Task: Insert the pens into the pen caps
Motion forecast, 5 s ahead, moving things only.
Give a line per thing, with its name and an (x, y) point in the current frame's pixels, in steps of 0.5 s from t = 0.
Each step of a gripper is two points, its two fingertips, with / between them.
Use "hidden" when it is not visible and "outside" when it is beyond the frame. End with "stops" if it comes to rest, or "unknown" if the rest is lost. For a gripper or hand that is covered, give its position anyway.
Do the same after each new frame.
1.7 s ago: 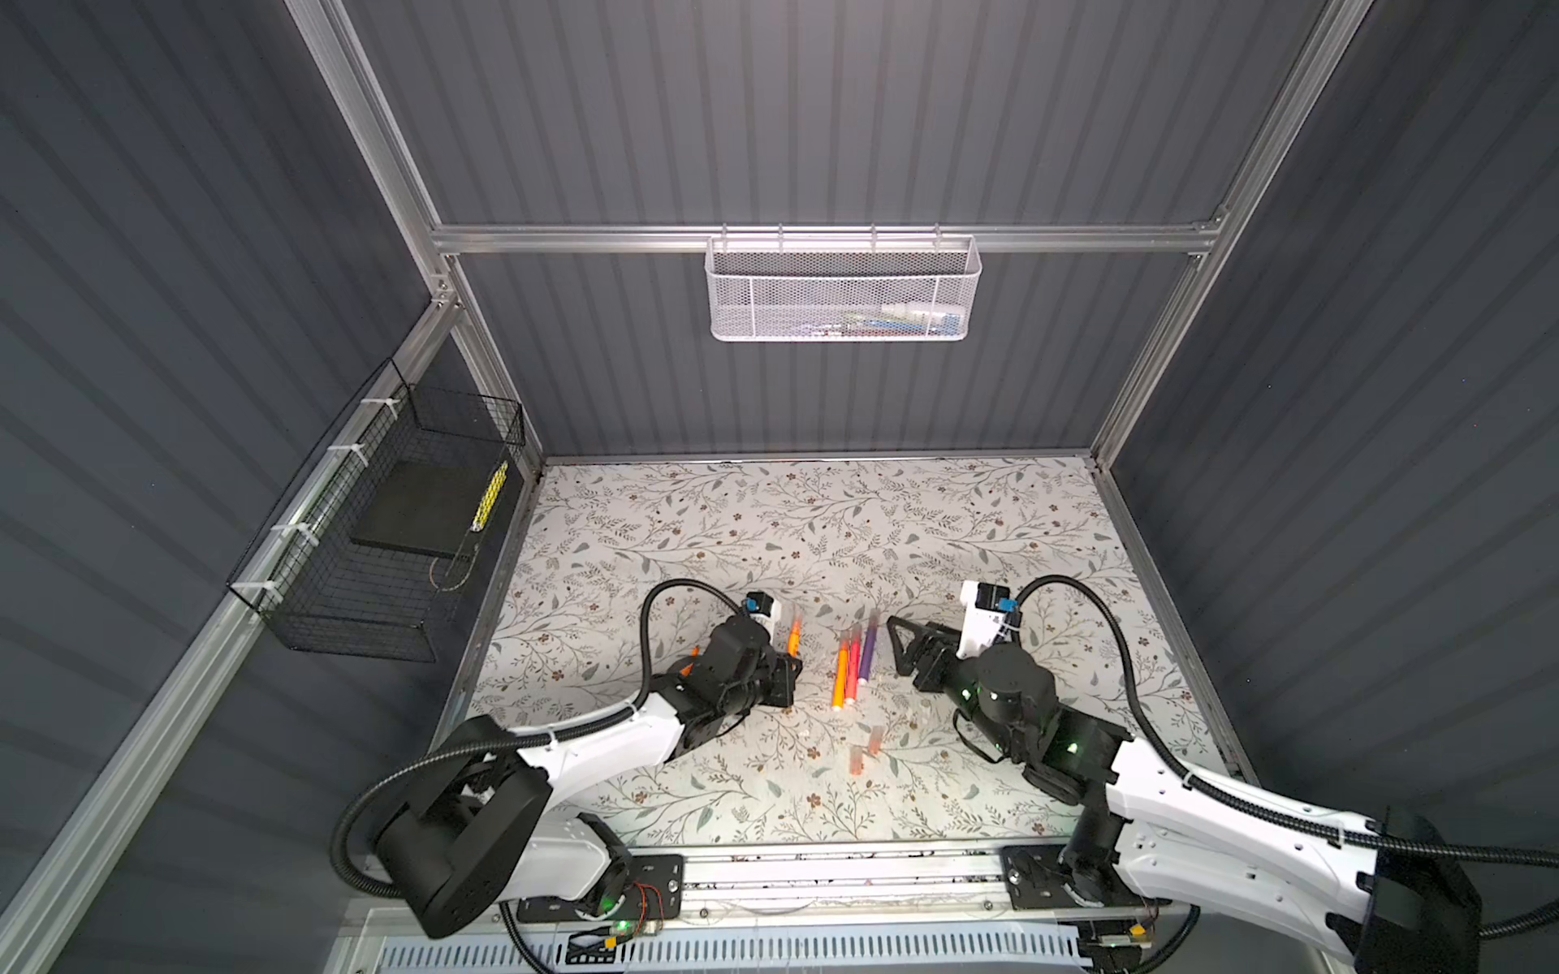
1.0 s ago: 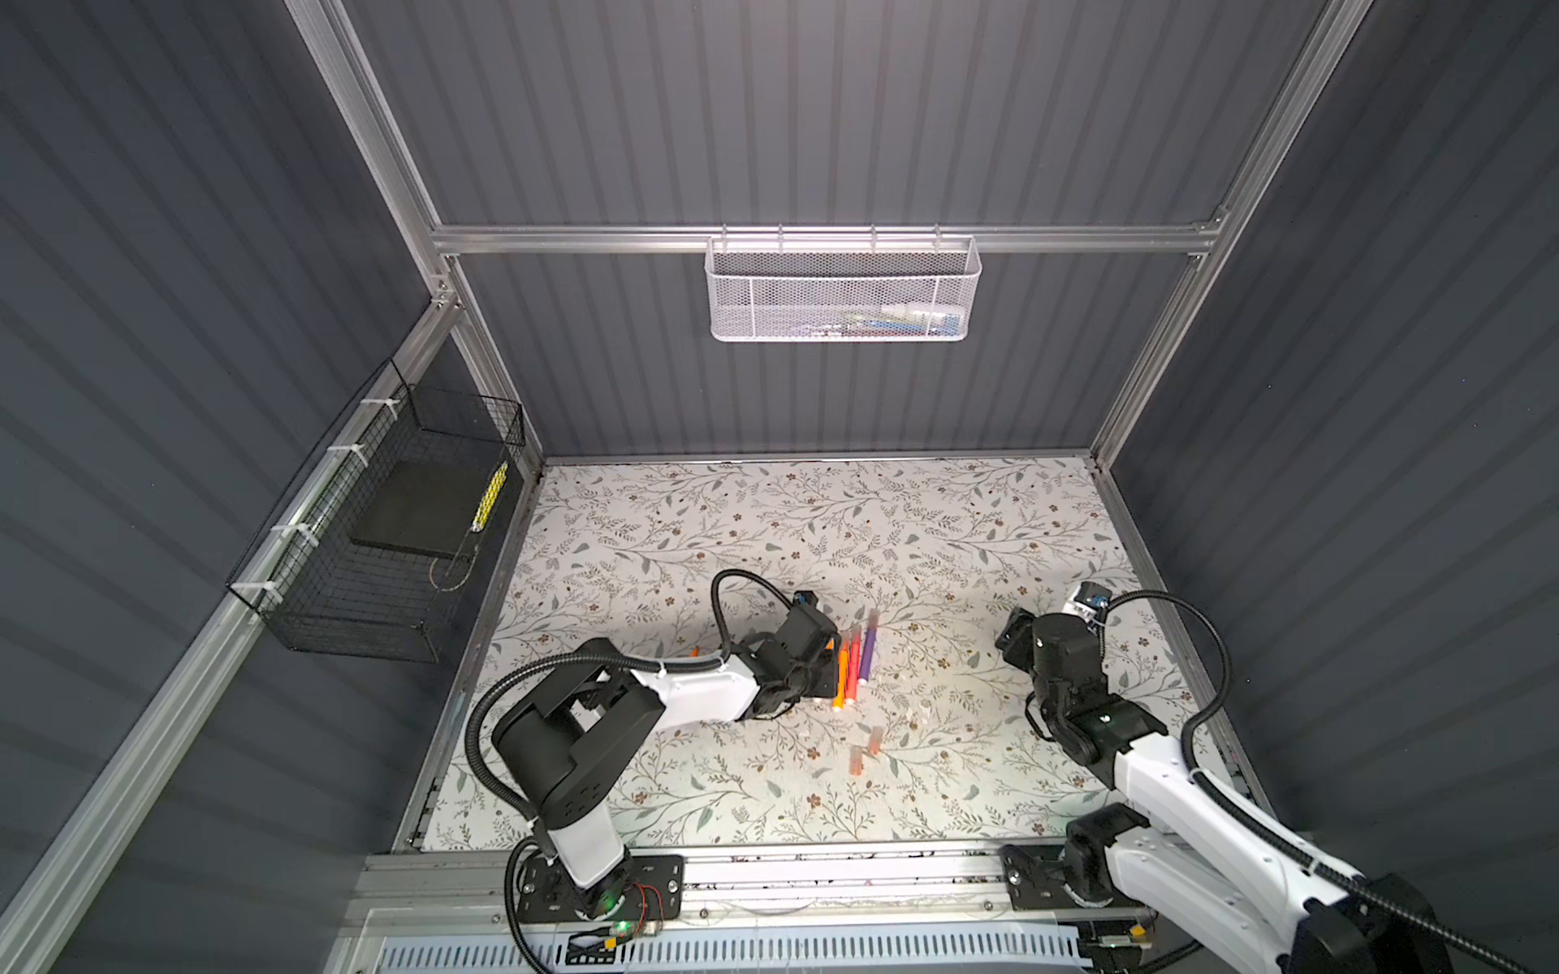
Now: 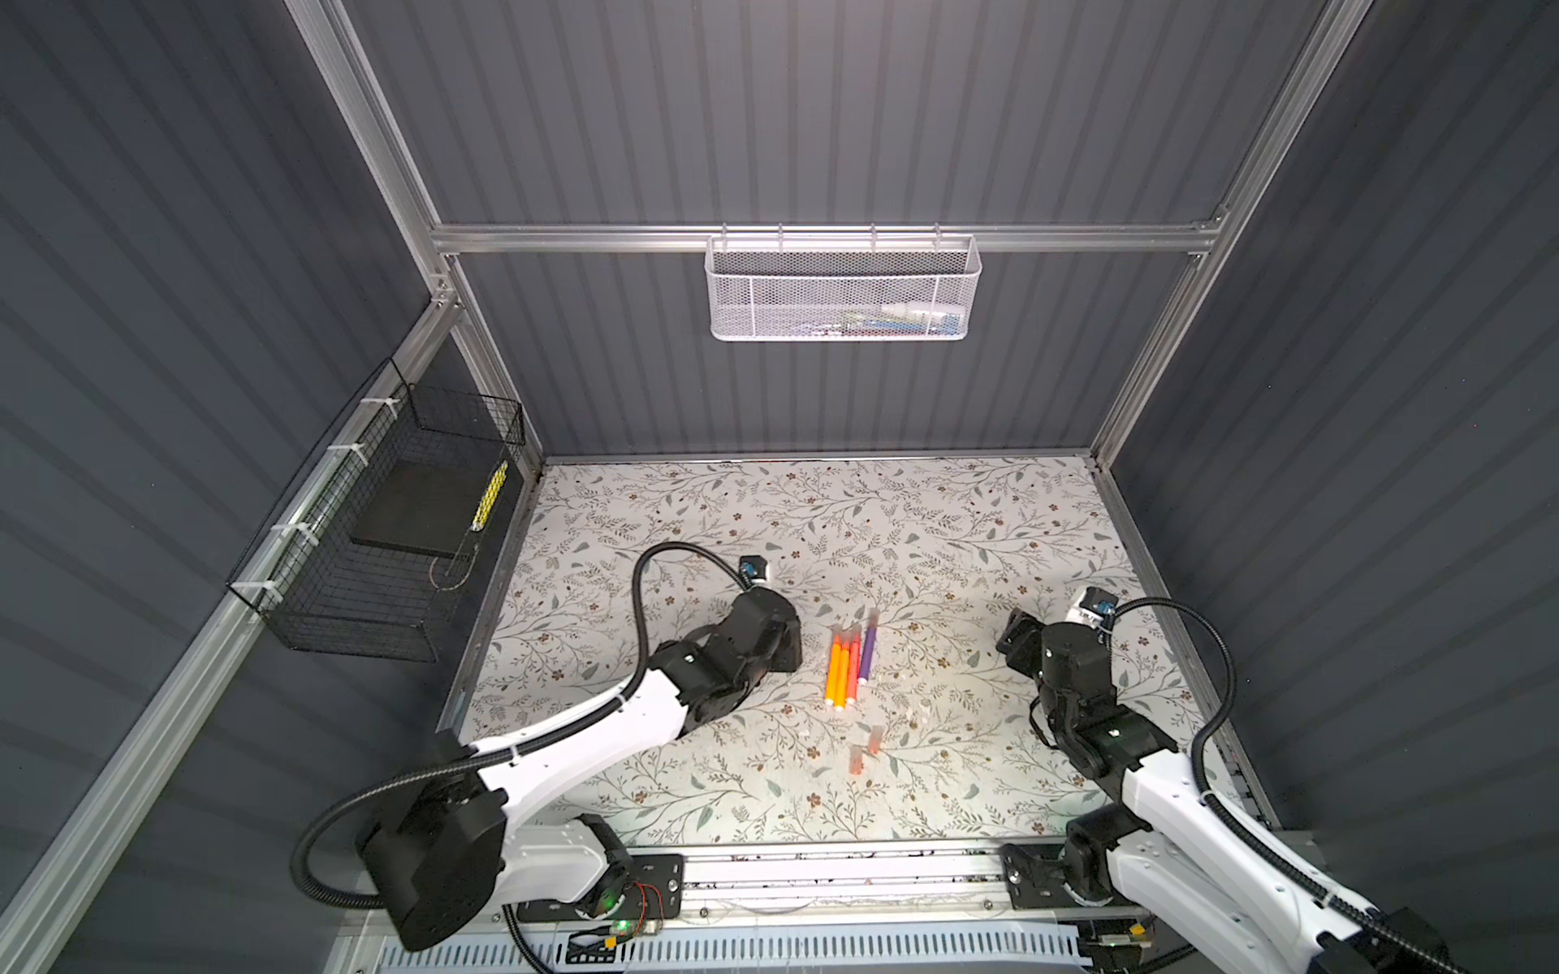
pink pen: hidden (716, 692) hidden hidden (724, 689) (750, 665) (798, 660) (833, 663) stops
robot's left gripper: (762, 624)/(797, 624) (695, 663)/(729, 657) (703, 676)/(733, 672) (708, 679)/(729, 676) (713, 682)/(720, 681) (739, 672)/(746, 671) (804, 655)/(810, 656) (834, 662)/(840, 664) (841, 666)/(847, 668) stops
robot's right gripper: (1016, 609)/(1062, 630) (1015, 609)/(1060, 630) (1015, 609)/(1059, 629) (1014, 609)/(1059, 630) (1014, 609)/(1059, 629) (1013, 609)/(1059, 630) (942, 623)/(980, 634) (848, 649)/(875, 652) (836, 634)/(850, 637) (834, 636)/(839, 637) (828, 639)/(832, 640)

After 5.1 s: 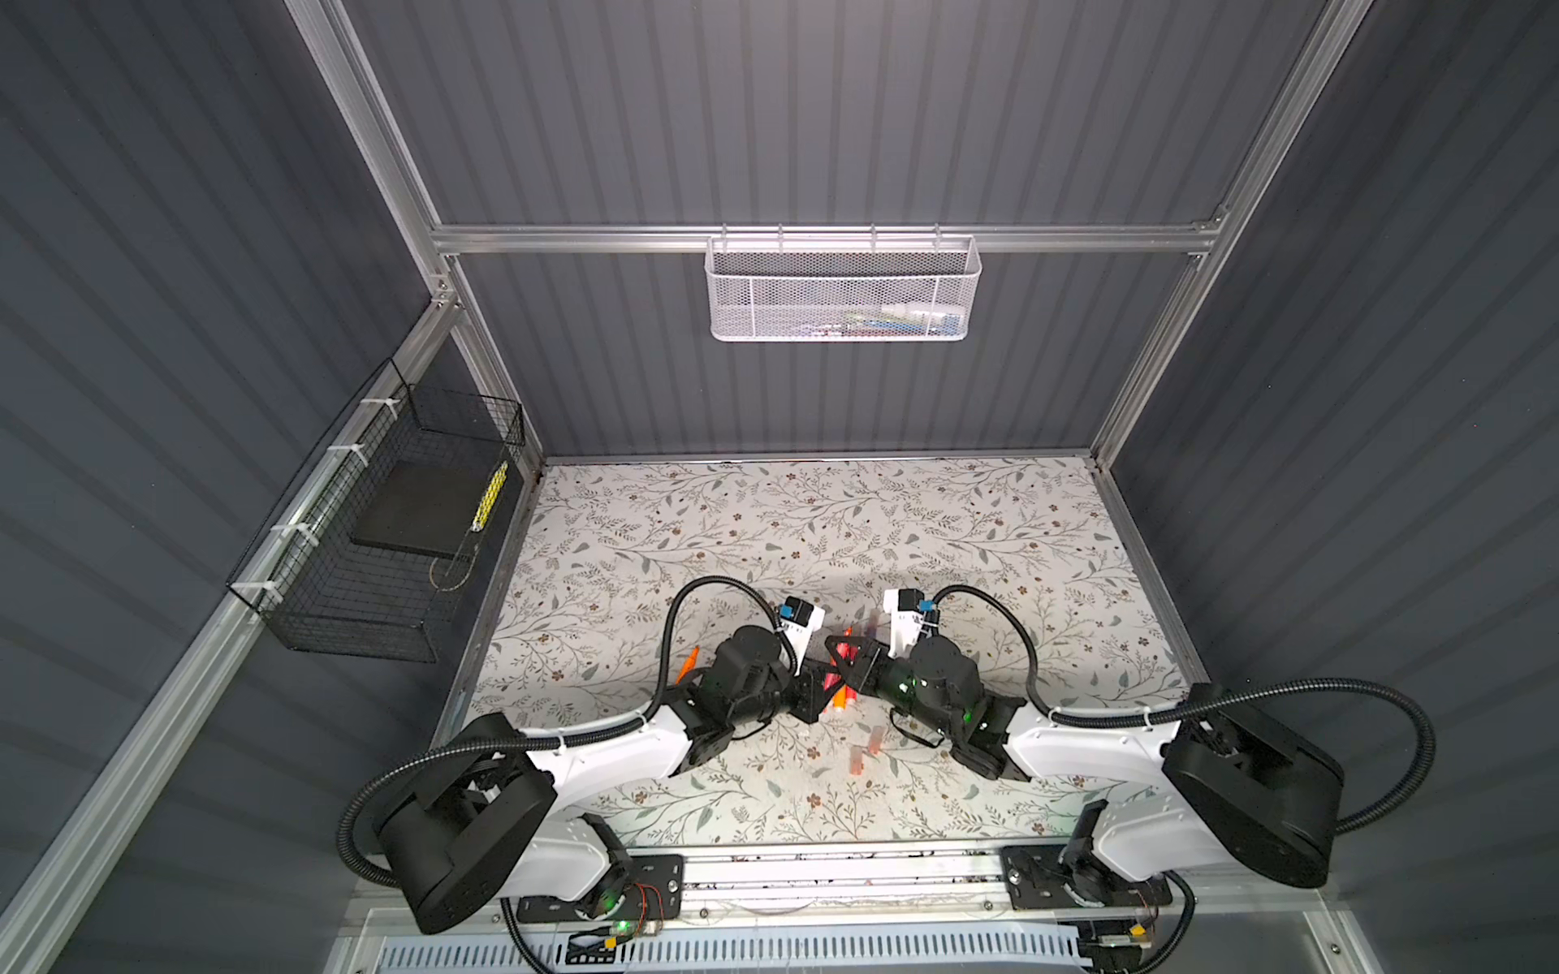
pink pen: (835, 670) (833, 672) (781, 658) (751, 652) (752, 655) (750, 655) (750, 655) (752, 655) (776, 663) (807, 675) (827, 683)
translucent pink pen cap: (872, 743) (872, 743) (872, 743) (872, 743) (872, 743) hidden hidden hidden hidden hidden (895, 629)
robot's left gripper: (839, 671)/(847, 674) (839, 673)/(845, 676) (771, 656)/(778, 656) (754, 660)/(761, 660) (755, 666)/(762, 666) (755, 662)/(762, 663) (755, 663)/(762, 663) (756, 664)/(764, 664) (776, 668)/(783, 669) (828, 694)/(834, 697) (837, 688)/(843, 691)
robot's right gripper: (827, 639)/(831, 640) (825, 640)/(829, 641) (851, 640)/(870, 644) (884, 692)/(908, 694) (876, 716)/(901, 715) (859, 725)/(882, 723) (871, 732)/(881, 731) (866, 723)/(876, 722) (884, 723)/(892, 722) (920, 654)/(925, 656) (894, 620)/(898, 622)

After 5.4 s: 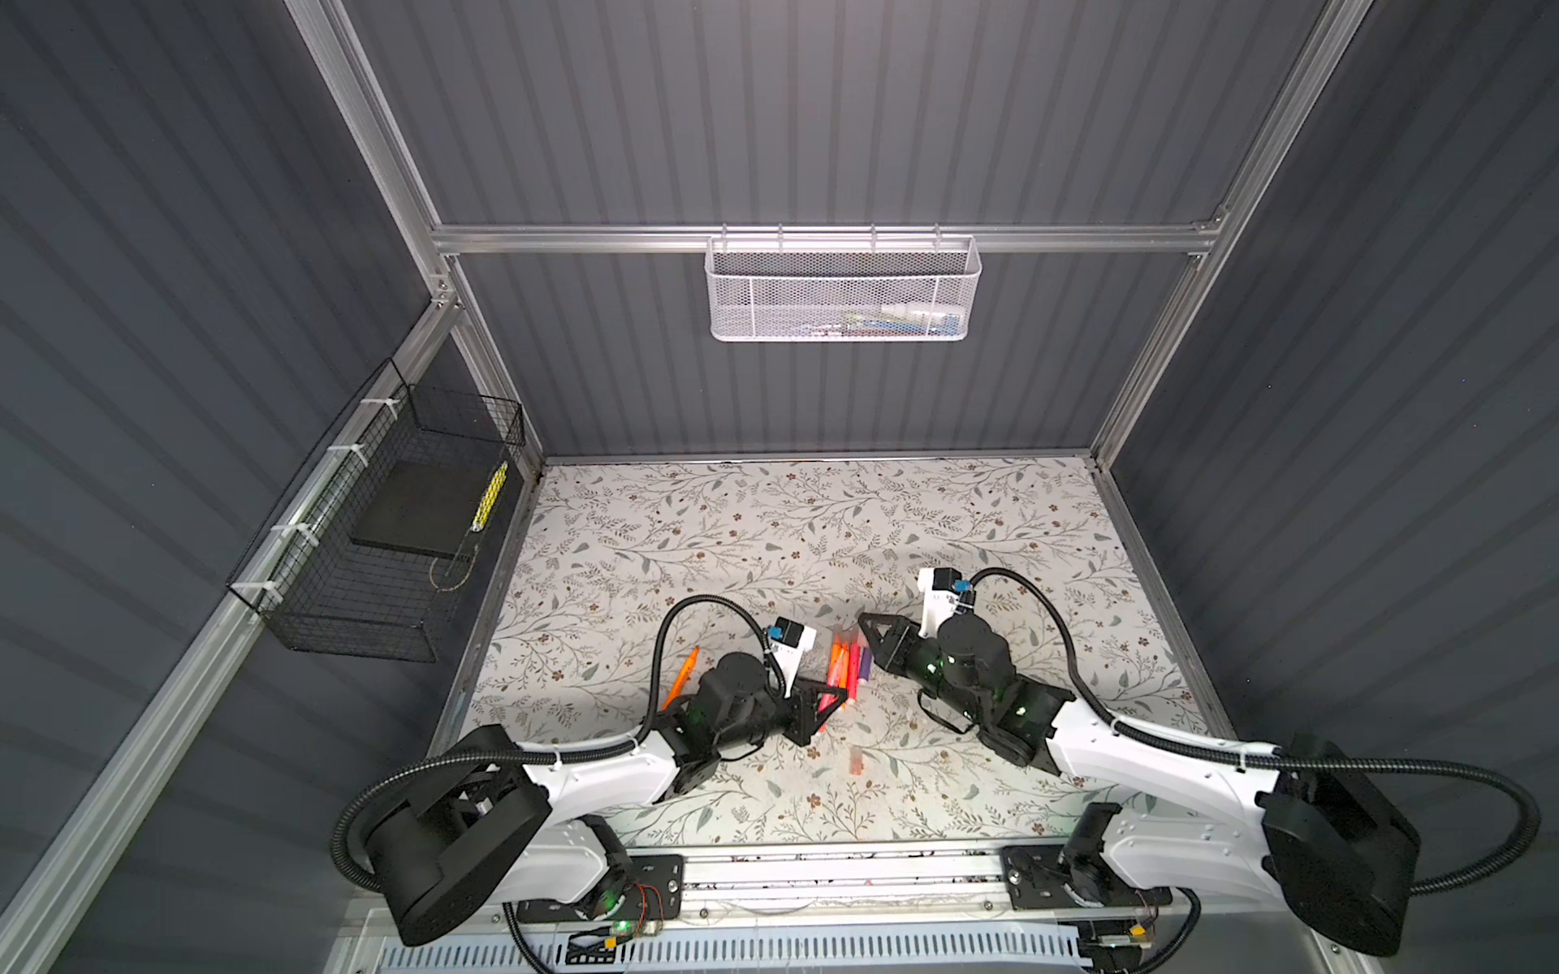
translucent pink pen cap: (860, 621) (850, 614) (850, 621) (839, 627) (841, 628) (841, 630) (843, 637) (840, 646) (838, 653) stops
robot's right gripper: (862, 615)/(867, 617) (852, 607)/(857, 609) (851, 615)/(855, 616) (839, 622)/(843, 624) (845, 627)/(848, 627) (837, 630)/(844, 629) (857, 634)/(873, 629) (836, 626)/(851, 622) (821, 630)/(834, 628) (822, 628)/(826, 627) (818, 626)/(822, 624)

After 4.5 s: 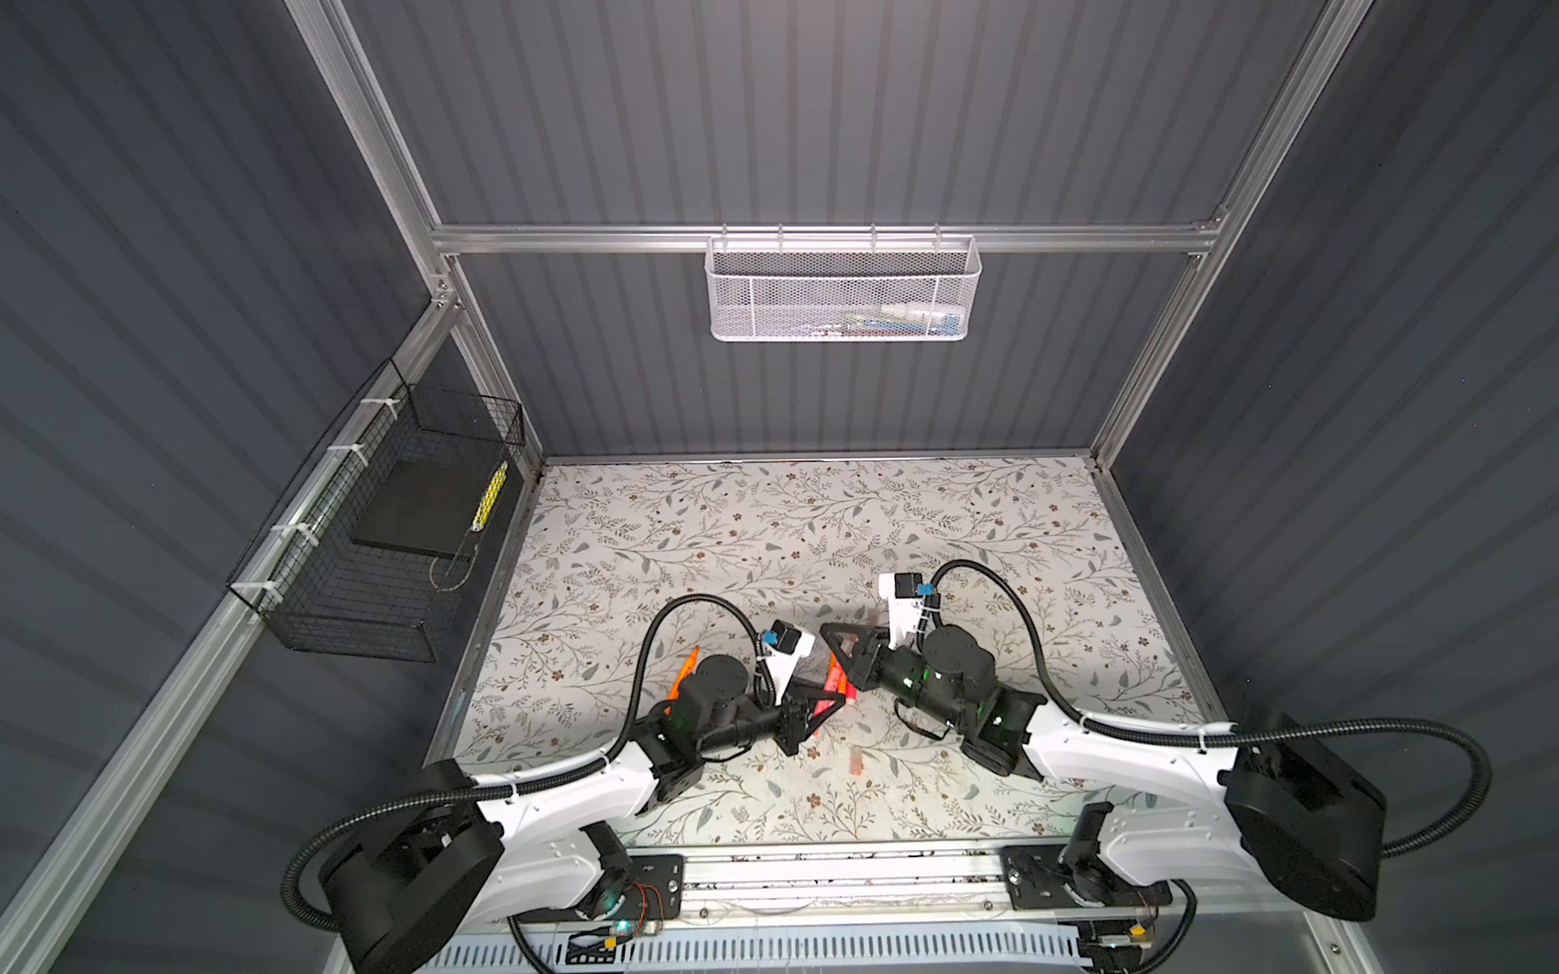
pink pen: (828, 692) (816, 690) (811, 693) (796, 674) (787, 662) (799, 676) stops
translucent pink pen cap: (838, 655) (831, 657) (830, 659) (807, 641) (792, 632) (804, 649) stops
robot's left gripper: (839, 695)/(844, 700) (834, 687)/(838, 691) (813, 690)/(818, 695) (792, 658)/(798, 661) (794, 665)/(801, 667) (797, 677)/(805, 678) (796, 679)/(805, 680) (783, 662)/(805, 664) (659, 661)/(694, 652) (659, 688)/(694, 676) (669, 691)/(704, 679)
robot's right gripper: (822, 628)/(827, 628) (818, 626)/(822, 625) (805, 636)/(810, 636) (831, 650)/(845, 649) (935, 606)/(983, 620) (1022, 607)/(1077, 637) stops

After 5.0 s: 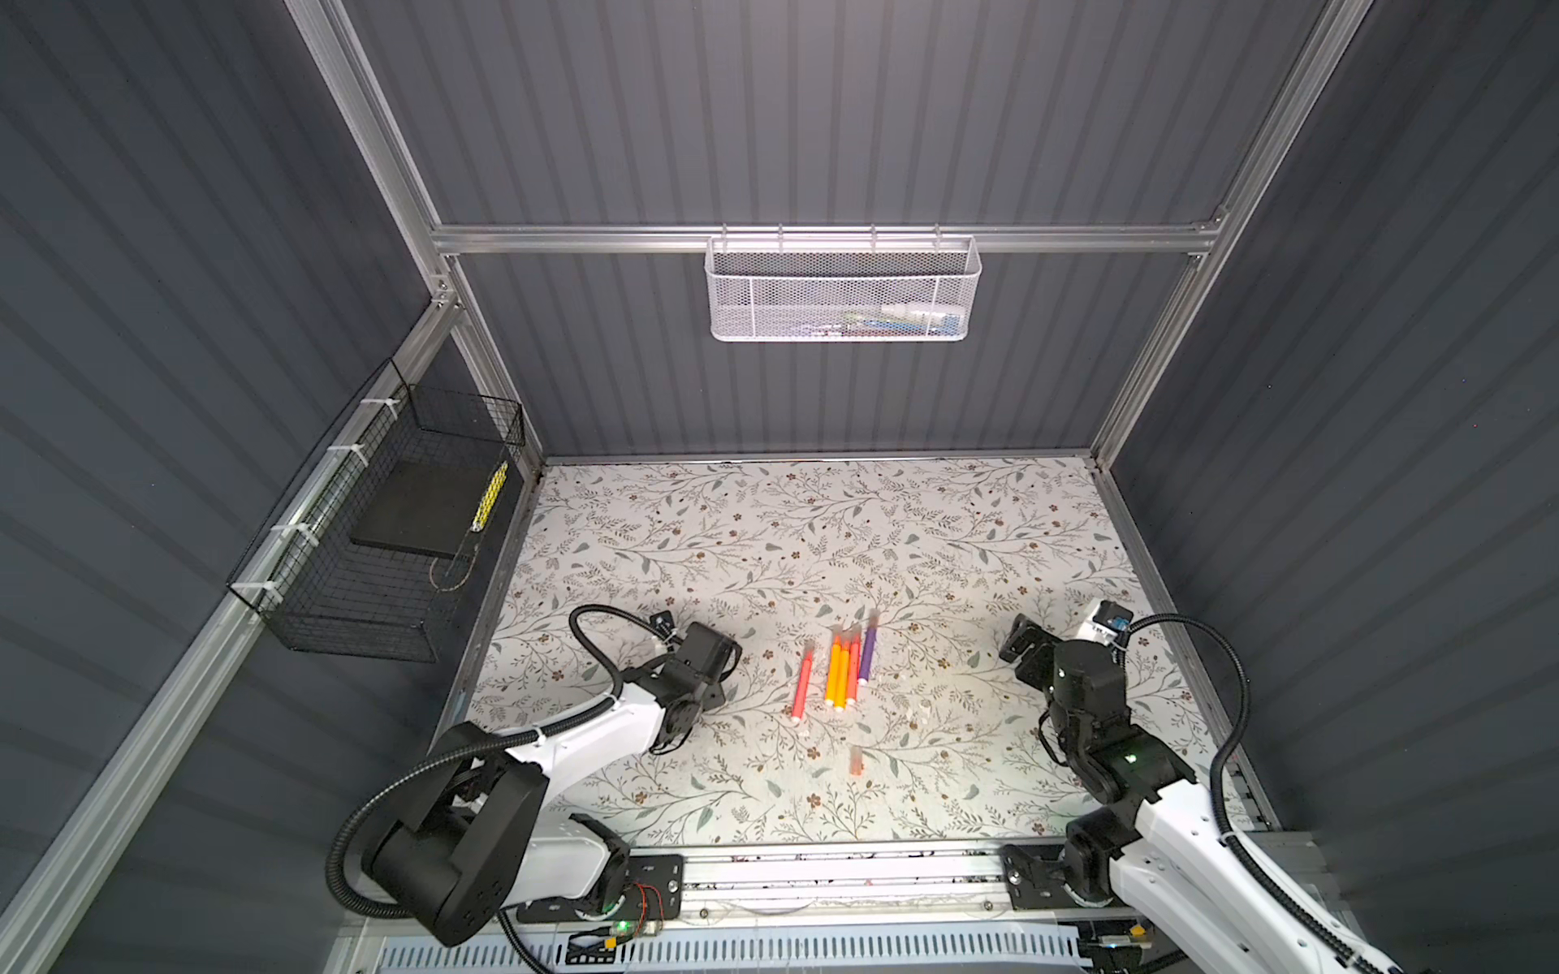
orange pen: hidden hidden (726, 674) (747, 673) (782, 670) (797, 672) stops
robot's left gripper: (669, 691)/(704, 679) (701, 677)/(719, 672) (713, 668)/(720, 667) (732, 669)/(740, 668) (784, 665)/(791, 666) (796, 669)/(803, 671) (805, 673)/(811, 675) (805, 675)/(811, 677) (808, 678)/(825, 686) stops
robot's right gripper: (1022, 615)/(1077, 642) (1022, 616)/(1077, 643) (1022, 616)/(1077, 643) (1022, 616)/(1077, 643) (897, 644)/(937, 649) (825, 650)/(850, 650) (798, 651)/(811, 652) stops

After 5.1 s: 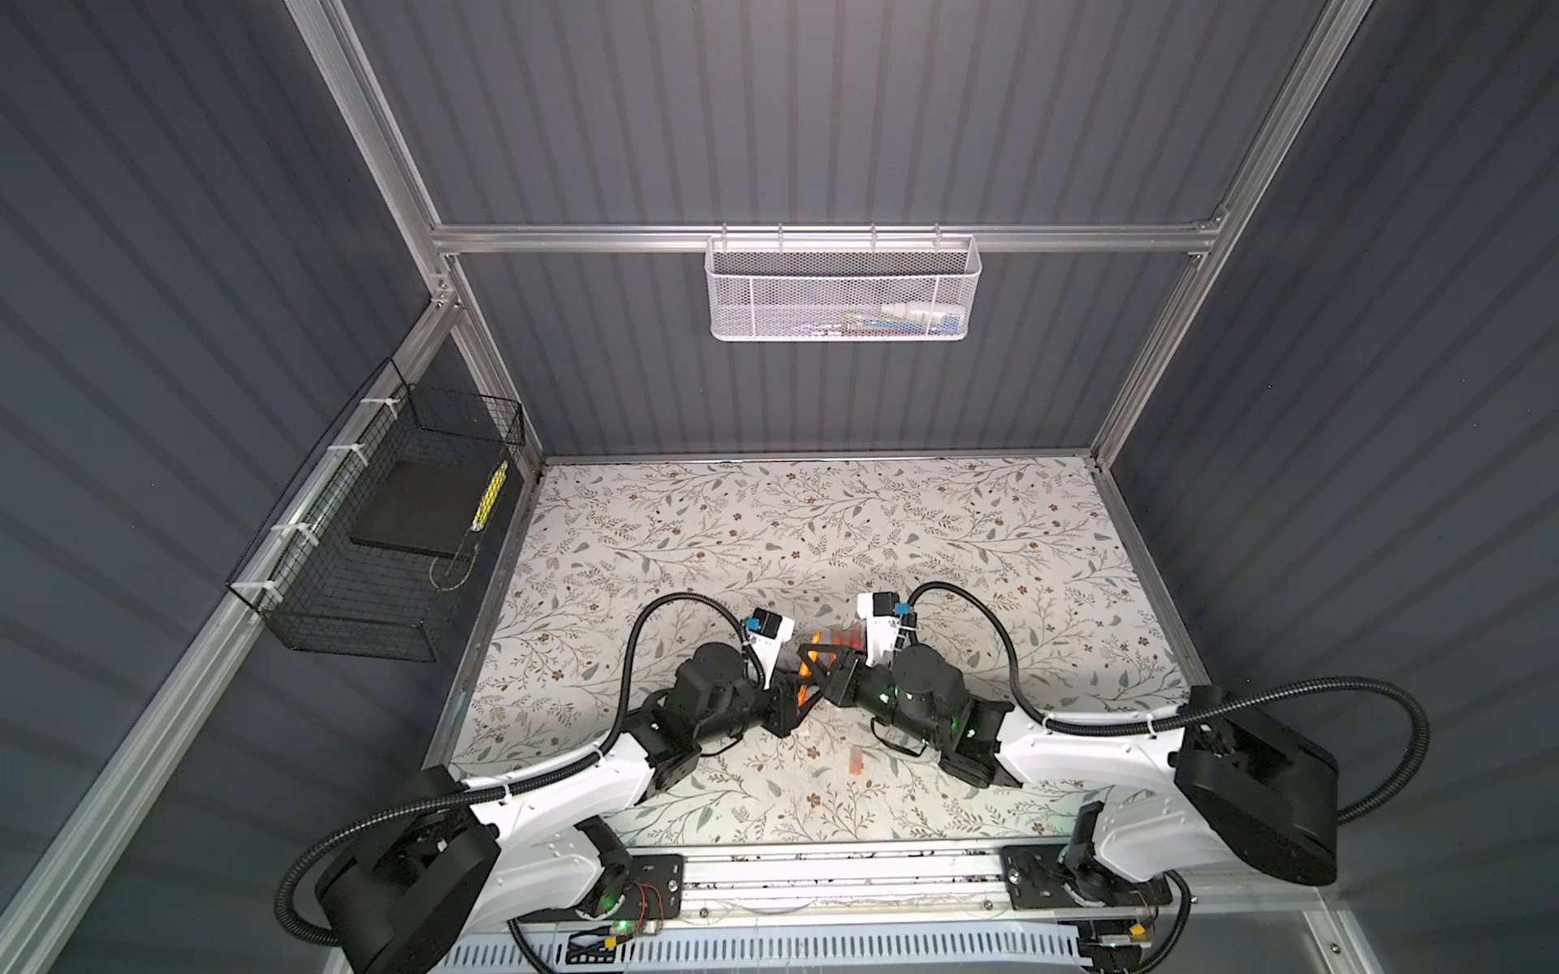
orange pen: (806, 674) (801, 670) (749, 655) (734, 649) (733, 650) (735, 651) (737, 652) (748, 656) (798, 674) (826, 685) (838, 690)
translucent orange pen cap: (855, 762) (855, 762) (855, 762) (855, 762) hidden hidden hidden hidden (899, 657) (892, 647) (879, 630)
robot's left gripper: (815, 681)/(828, 687) (816, 680)/(822, 683) (750, 661)/(757, 661) (747, 658)/(754, 658) (746, 661)/(753, 661) (748, 662)/(755, 661) (748, 662)/(755, 662) (755, 663)/(762, 663) (810, 693)/(816, 696) (849, 709)/(855, 713) (863, 702)/(868, 706)
robot's right gripper: (801, 648)/(806, 648) (800, 646)/(813, 646) (850, 664)/(876, 663) (855, 735)/(883, 728) (834, 749)/(861, 741) (844, 754)/(863, 748) (848, 750)/(863, 746) (851, 746)/(859, 744) (887, 684)/(893, 685) (912, 633)/(917, 634) (885, 615)/(889, 617)

